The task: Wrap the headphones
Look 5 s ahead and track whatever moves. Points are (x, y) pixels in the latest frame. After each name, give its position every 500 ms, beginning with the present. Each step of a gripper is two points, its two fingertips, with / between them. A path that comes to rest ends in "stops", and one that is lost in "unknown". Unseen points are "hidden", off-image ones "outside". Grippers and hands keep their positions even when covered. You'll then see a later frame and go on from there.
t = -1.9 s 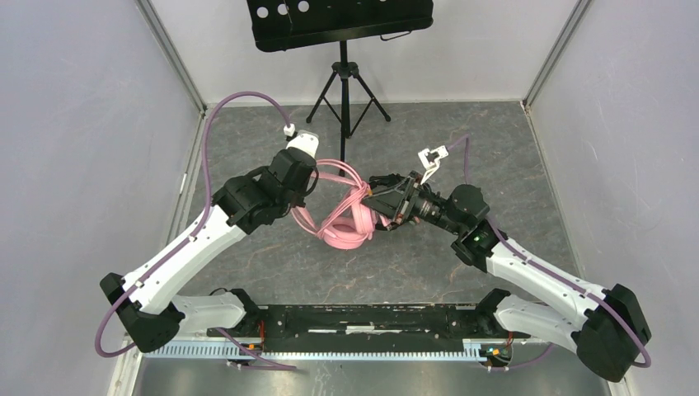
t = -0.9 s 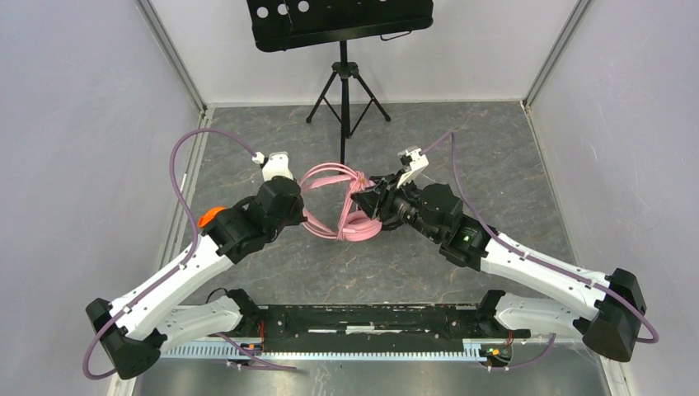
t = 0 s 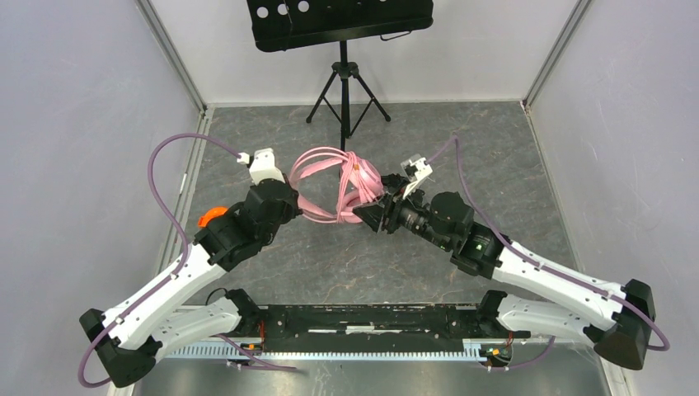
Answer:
robot's left gripper: (295, 192)/(295, 192) (291, 189)/(291, 189) (291, 189)/(291, 189) (291, 190)/(291, 190) (295, 191)/(295, 191) (298, 195)/(298, 195) (296, 194)/(296, 194) (296, 194)/(296, 194) (297, 195)/(297, 195) (301, 198)/(301, 198) (311, 201)/(311, 201)
robot's right gripper: (355, 207)/(365, 201) (375, 206)/(386, 198) (362, 180)/(369, 175) (354, 191)/(356, 190) (348, 193)/(348, 193) (347, 196)/(351, 193) (363, 190)/(372, 182) (361, 183)/(370, 176) (352, 190)/(353, 188) (350, 190)/(350, 190) (360, 188)/(360, 188)

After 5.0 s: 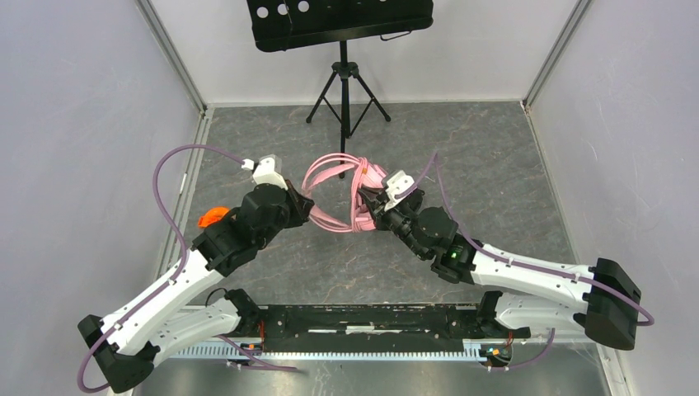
pink headphones: (349, 194) (352, 193) (353, 191) (328, 180) (313, 180) (307, 182) (305, 181) stops
robot's left gripper: (312, 201)/(312, 201) (312, 201)/(312, 201) (309, 199)/(309, 199) (288, 194)/(288, 194) (278, 200)/(278, 200) (277, 203)/(277, 203) (276, 204)/(276, 204) (272, 203)/(273, 202) (270, 201)/(272, 198) (260, 197)/(269, 186) (252, 161)/(272, 146)
robot's right gripper: (360, 187)/(360, 187) (364, 190)/(366, 188) (370, 197)/(375, 192) (388, 210)/(412, 184) (392, 216)/(417, 191) (394, 217)/(420, 192) (393, 217)/(419, 193) (394, 217)/(420, 193) (396, 217)/(423, 192) (396, 218)/(423, 194) (410, 220)/(440, 201)

